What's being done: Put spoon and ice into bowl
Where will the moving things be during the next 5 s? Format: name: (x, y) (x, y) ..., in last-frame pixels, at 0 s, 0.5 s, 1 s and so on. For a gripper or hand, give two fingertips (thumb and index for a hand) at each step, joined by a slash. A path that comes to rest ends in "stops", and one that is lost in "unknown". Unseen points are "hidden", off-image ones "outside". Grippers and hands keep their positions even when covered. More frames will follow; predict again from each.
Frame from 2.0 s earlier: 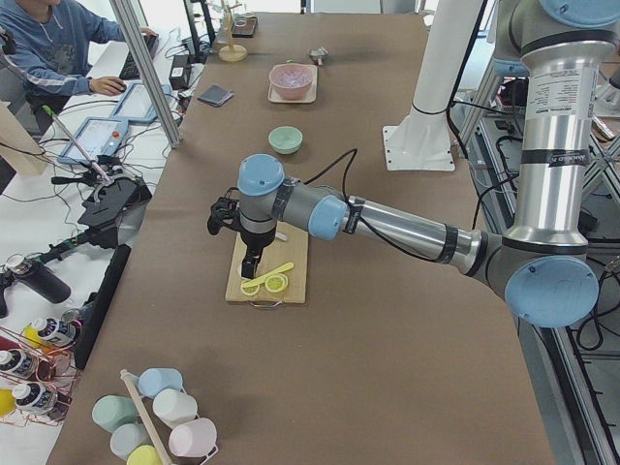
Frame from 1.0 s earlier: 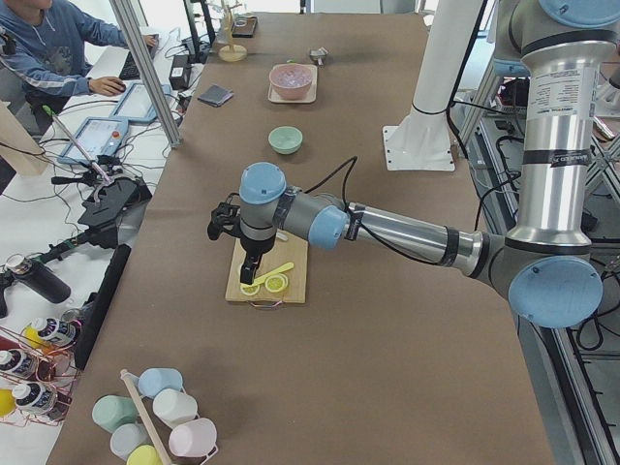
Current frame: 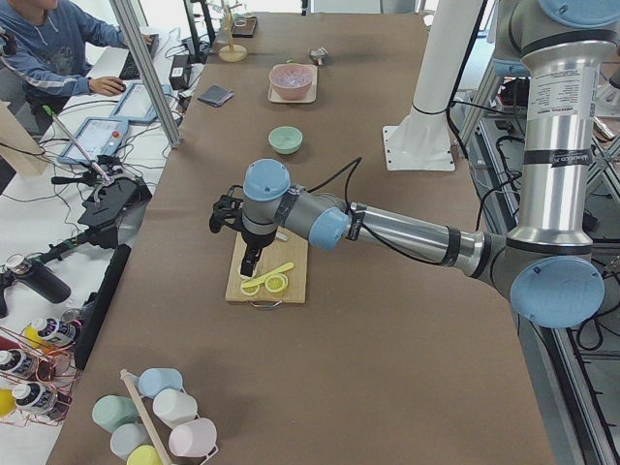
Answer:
white spoon: (265, 231) (265, 231) (265, 231) (265, 231) (265, 231) (265, 231) (265, 231) (264, 221) (264, 205) (268, 186) (278, 161)
left gripper: (246, 276)/(247, 271) (252, 257)/(253, 253) (258, 248)/(259, 244) (264, 240)/(265, 236) (266, 237)/(267, 232) (265, 239)/(266, 234) (265, 241)/(266, 235) (266, 230)/(267, 225) (268, 212)/(269, 207) (273, 191)/(274, 187) (285, 165)/(285, 162)
right gripper: (303, 15)/(305, 15) (300, 18)/(302, 18) (298, 30)/(300, 30) (296, 42)/(298, 42) (294, 47)/(297, 47) (294, 47)/(297, 47) (294, 47)/(297, 47) (293, 47)/(296, 47) (293, 47)/(296, 47) (292, 48)/(295, 48) (289, 52)/(292, 52)
hand on the right: (145, 45)/(152, 41) (146, 45)/(153, 41) (146, 45)/(153, 41) (146, 45)/(153, 41) (142, 48)/(149, 44) (134, 55)/(142, 51) (125, 62)/(135, 57) stops

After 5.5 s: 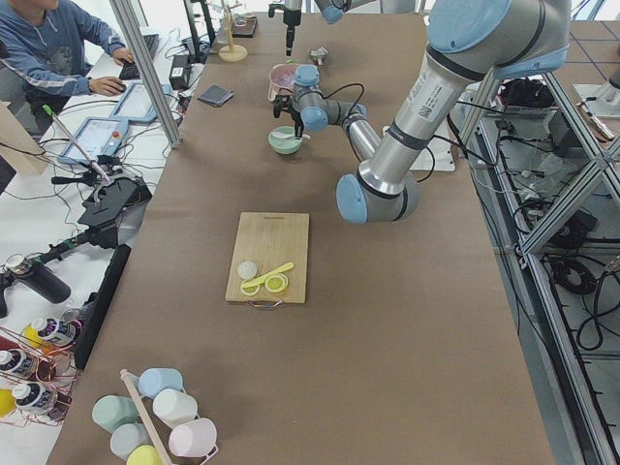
left gripper: (297, 139)/(297, 136) (297, 141)/(297, 137) (291, 146)/(292, 142) (288, 148)/(289, 144) (288, 148)/(289, 144) (288, 149)/(289, 145) (288, 150)/(289, 146) (287, 149)/(288, 145) (287, 148)/(288, 144) (286, 147)/(287, 143) (277, 159)/(278, 155)
right gripper: (287, 55)/(290, 55) (288, 61)/(291, 61) (290, 69)/(293, 69) (290, 73)/(293, 73) (290, 75)/(293, 75) (290, 77)/(293, 77) (290, 78)/(293, 78) (288, 77)/(291, 77) (286, 74)/(289, 74) (284, 71)/(287, 71) (285, 82)/(288, 82)

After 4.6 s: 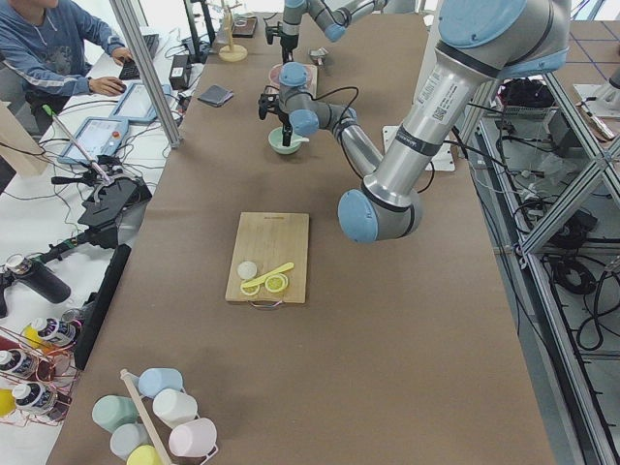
clear ice cube: hidden hidden (287, 102) hidden hidden hidden hidden (282, 144) stops
left gripper: (286, 146)/(287, 142) (274, 165)/(275, 161) (265, 180)/(266, 176) (264, 185)/(265, 181) (262, 189)/(263, 185) (262, 201)/(263, 197) (265, 234)/(266, 230) (269, 267)/(270, 262) (281, 303)/(282, 299) stops
right gripper: (284, 70)/(287, 70) (285, 88)/(288, 88) (285, 104)/(288, 104) (283, 117)/(286, 117) (279, 108)/(282, 108) (280, 79)/(283, 79) (290, 49)/(293, 49) (300, 19)/(303, 19) (310, 13)/(313, 13) stops
hand on the right: (122, 65)/(134, 60) (122, 65)/(133, 61) (122, 65)/(133, 61) (122, 65)/(133, 61) (122, 65)/(133, 61) (122, 65)/(133, 61) (122, 65)/(133, 61) (122, 64)/(132, 61) (113, 51)/(122, 48) (120, 48)/(129, 45) (127, 46)/(136, 42)

